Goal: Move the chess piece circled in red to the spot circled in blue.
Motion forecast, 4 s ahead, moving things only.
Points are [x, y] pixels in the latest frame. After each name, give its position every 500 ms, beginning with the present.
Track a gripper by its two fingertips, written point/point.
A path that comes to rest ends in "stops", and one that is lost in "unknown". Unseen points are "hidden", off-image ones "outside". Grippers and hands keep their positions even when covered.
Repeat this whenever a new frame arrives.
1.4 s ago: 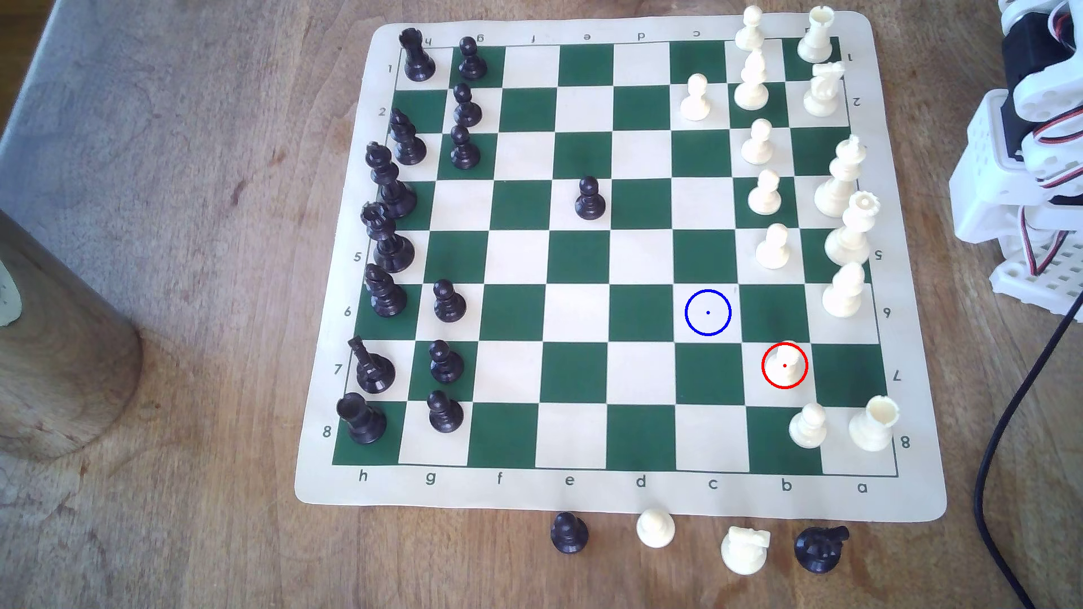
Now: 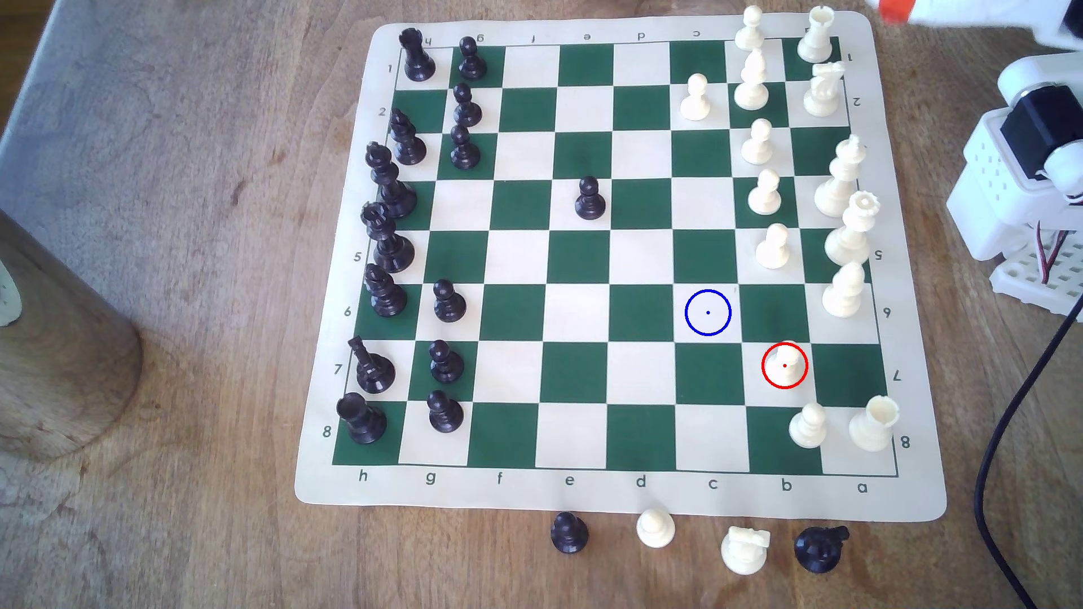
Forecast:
white pawn: [783, 364] [783, 364] [783, 364] [783, 364] [783, 364] [775, 350] [761, 326] [740, 317] [718, 312]
gripper: [848, 27]/[848, 26] [792, 233]/[792, 232] [814, 334]/[816, 310] [786, 365]/[790, 335] [766, 375]/[769, 349] [762, 377]/[763, 367] [759, 340]/[761, 330] [678, 289]/[681, 280] [681, 312]/[684, 303]

